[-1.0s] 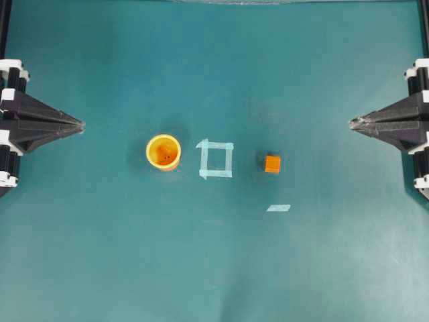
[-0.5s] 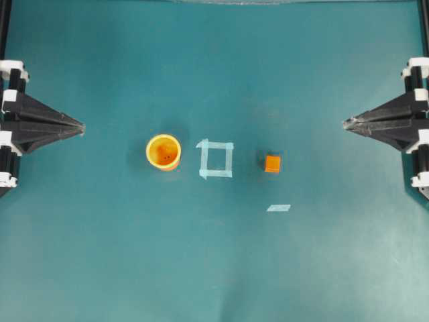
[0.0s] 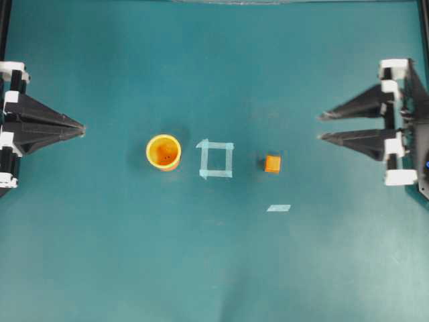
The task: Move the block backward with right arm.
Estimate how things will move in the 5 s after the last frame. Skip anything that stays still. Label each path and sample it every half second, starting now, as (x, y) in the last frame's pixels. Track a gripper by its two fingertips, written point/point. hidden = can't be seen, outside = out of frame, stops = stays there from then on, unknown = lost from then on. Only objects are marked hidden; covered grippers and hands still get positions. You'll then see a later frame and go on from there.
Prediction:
orange block: (272, 164) (272, 164) (272, 164) (272, 164) (271, 161) (270, 155) (268, 146) (268, 112) (266, 49) hidden hidden
robot's right gripper: (326, 150)/(324, 107) (285, 159)/(286, 116) (272, 172)/(273, 133) (268, 179)/(270, 141) (269, 181)/(270, 146) (264, 173)/(266, 143) (264, 164)/(266, 131) (261, 129)/(267, 98) (257, 60)/(270, 31) outside outside

